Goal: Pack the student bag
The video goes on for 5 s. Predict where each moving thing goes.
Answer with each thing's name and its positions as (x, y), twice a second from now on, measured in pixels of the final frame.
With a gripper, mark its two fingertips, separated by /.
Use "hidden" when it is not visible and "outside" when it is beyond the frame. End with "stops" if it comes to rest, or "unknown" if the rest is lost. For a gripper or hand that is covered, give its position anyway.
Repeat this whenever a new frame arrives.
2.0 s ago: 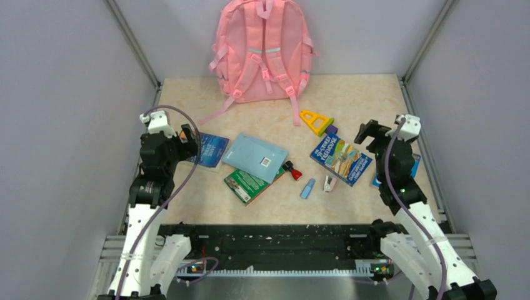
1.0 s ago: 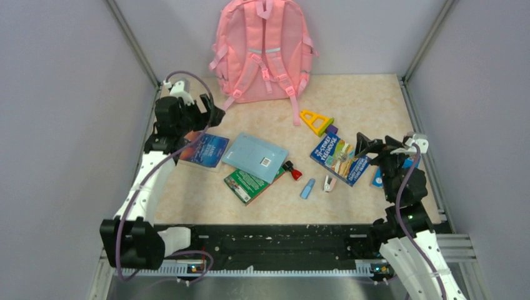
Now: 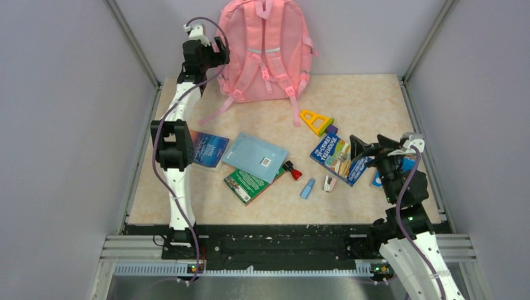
pink backpack: (265, 50) (265, 50) (265, 51) (258, 63) (253, 77) (254, 95) (255, 106) (261, 113) (269, 133) (278, 154) (278, 155)
robot's left gripper: (208, 54)/(227, 51) (222, 51)/(224, 51) (226, 56)/(226, 56) (232, 78)/(232, 78) (240, 92)/(240, 92) (230, 120)/(230, 120) (230, 136)/(230, 136) (239, 143)/(239, 143) (243, 165)/(252, 170) (236, 169)/(248, 168) (233, 175)/(242, 169)
robot's right gripper: (353, 134)/(378, 134) (353, 135)/(377, 134) (353, 135)/(377, 135) (350, 136)/(375, 135) (345, 133)/(368, 133) (344, 133)/(366, 135) (353, 129)/(376, 133) (360, 128)/(384, 133) (349, 139)/(370, 144) (338, 150)/(357, 154) (329, 151)/(349, 151)

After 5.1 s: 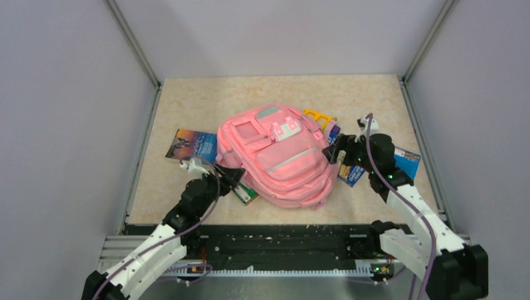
pink backpack: (278, 155) (279, 154) (278, 152) (276, 147) (266, 152) (263, 155) (262, 153) (261, 150) (260, 149) stops
robot's left gripper: (235, 176)/(243, 169) (243, 176)/(253, 168) (248, 170)/(256, 164) (234, 146)/(237, 144) (216, 121)/(233, 117) (249, 138)/(267, 148) (276, 163)/(290, 181) (284, 156)/(295, 168) (276, 150)/(292, 163) (276, 149)/(292, 161) (278, 152)/(278, 152)
robot's right gripper: (324, 149)/(344, 149) (311, 150)/(327, 149) (314, 147)/(315, 147) (301, 147)/(303, 147) (282, 163)/(299, 160) (316, 137)/(336, 136) (316, 147)/(334, 145) (318, 149)/(336, 146) (319, 149)/(338, 147) (319, 150)/(338, 147) (316, 153)/(334, 149)

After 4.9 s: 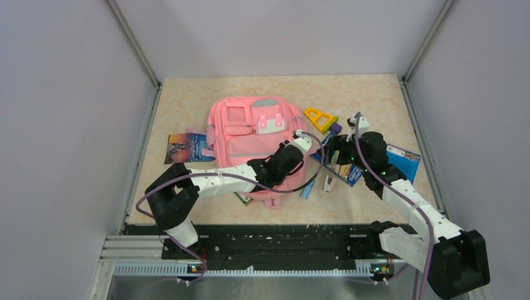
pink backpack: (258, 148) (251, 149) (246, 151) stops
robot's left gripper: (281, 154)/(285, 157) (263, 145)/(263, 145) (247, 143)/(247, 143) (244, 150)/(244, 150) (243, 150)/(243, 150) (243, 149)/(243, 149) (242, 150)/(242, 150) (242, 150)/(242, 150) (244, 148)/(244, 148) (246, 142)/(246, 142) (228, 150)/(246, 156)
robot's right gripper: (319, 150)/(337, 147) (308, 158)/(322, 151) (298, 164)/(306, 159) (292, 163)/(300, 158) (286, 163)/(291, 159) (288, 163)/(288, 162) (286, 170)/(286, 169) (280, 176)/(281, 175) (262, 189)/(262, 188) (248, 190)/(249, 190) (269, 181)/(269, 181)

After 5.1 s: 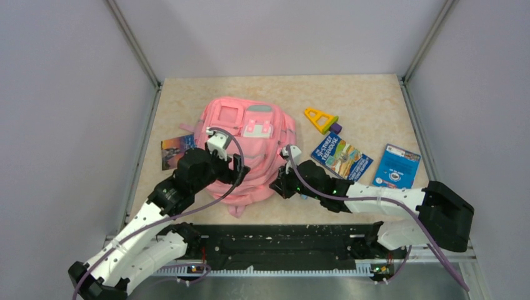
robot's left gripper: (232, 160)/(249, 168) (242, 175)/(257, 186) (243, 176)/(259, 188) (254, 177)/(254, 177) (264, 166)/(264, 166) (266, 152)/(266, 152) (272, 154)/(272, 154) (273, 157)/(273, 157) stops
robot's right gripper: (270, 184)/(270, 184) (274, 191)/(284, 185) (281, 188)/(296, 183) (278, 187)/(293, 183) (277, 176)/(292, 174) (289, 158)/(292, 158) (294, 138)/(298, 138) (281, 170)/(288, 160) (273, 170)/(277, 161) (272, 169)/(274, 167) (268, 175)/(268, 175)

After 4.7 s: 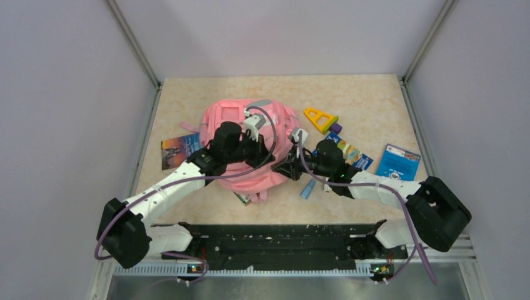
robot's left gripper: (274, 158)/(274, 158) (273, 161)/(273, 161) (268, 161)/(268, 161) (252, 145)/(267, 152) (228, 167)/(247, 175) (237, 168)/(244, 172) (240, 170)/(251, 178) (252, 176)/(253, 177) (266, 177)/(266, 177) stops
robot's right gripper: (273, 168)/(273, 167) (264, 179)/(264, 179) (255, 176)/(255, 176) (256, 178)/(256, 178) (257, 179)/(257, 179) (258, 179)/(258, 179) (261, 178)/(261, 178) (264, 178)/(264, 178) (274, 177)/(274, 177) (271, 183)/(272, 183) (262, 187)/(262, 187)

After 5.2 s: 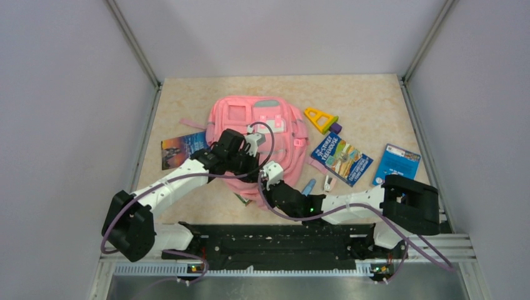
pink backpack: (257, 148) (258, 149) (258, 146) (257, 145) (257, 145) (256, 145) (254, 144) (256, 144) (258, 147) (258, 145) (254, 136)
robot's left gripper: (262, 180)/(262, 180) (269, 178)/(269, 178) (262, 166)/(262, 166) (258, 163)/(258, 163) (258, 163)/(258, 163) (259, 166)/(259, 166) (253, 161)/(267, 174) (255, 164)/(265, 174) (259, 156)/(259, 156) (258, 151)/(258, 151) (234, 125)/(234, 125)
robot's right gripper: (259, 189)/(259, 189) (243, 196)/(244, 195) (254, 195)/(269, 183) (294, 168)/(314, 165) (290, 160)/(307, 156) (277, 156)/(287, 156) (282, 151)/(282, 151) (283, 148)/(283, 148) (293, 148)/(305, 149) (286, 175)/(296, 174) (292, 163)/(292, 163)

